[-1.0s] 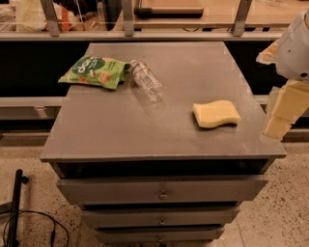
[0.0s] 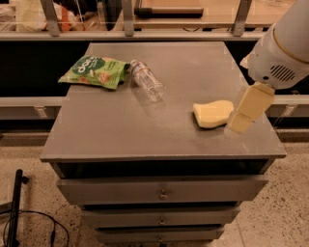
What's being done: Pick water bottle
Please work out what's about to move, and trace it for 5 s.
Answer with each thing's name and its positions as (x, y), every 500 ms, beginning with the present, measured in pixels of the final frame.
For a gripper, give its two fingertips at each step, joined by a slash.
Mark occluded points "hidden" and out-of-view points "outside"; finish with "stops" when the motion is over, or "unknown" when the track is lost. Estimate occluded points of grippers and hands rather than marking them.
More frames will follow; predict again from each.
robot gripper: (232, 134)/(238, 110) (212, 124)/(222, 103) (192, 114)/(206, 96) (176, 103)/(196, 87) (174, 101)/(194, 85) (160, 107)/(185, 87) (147, 110)/(177, 88) (141, 111)/(173, 87) (137, 108)/(169, 85) (135, 104)/(168, 82) (134, 101)/(167, 80)

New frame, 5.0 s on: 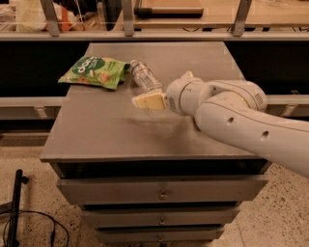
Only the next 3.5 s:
clear plastic water bottle: (147, 81) (147, 81) (147, 81) (146, 80) (145, 79) (146, 71) (150, 51) (148, 35)
robot gripper: (134, 101)/(167, 80) (131, 100)/(164, 80) (130, 98)/(161, 81) (130, 96)/(157, 81) (130, 95)/(156, 82) (132, 89)/(157, 76) (138, 70)/(163, 58) (135, 56)/(162, 43)

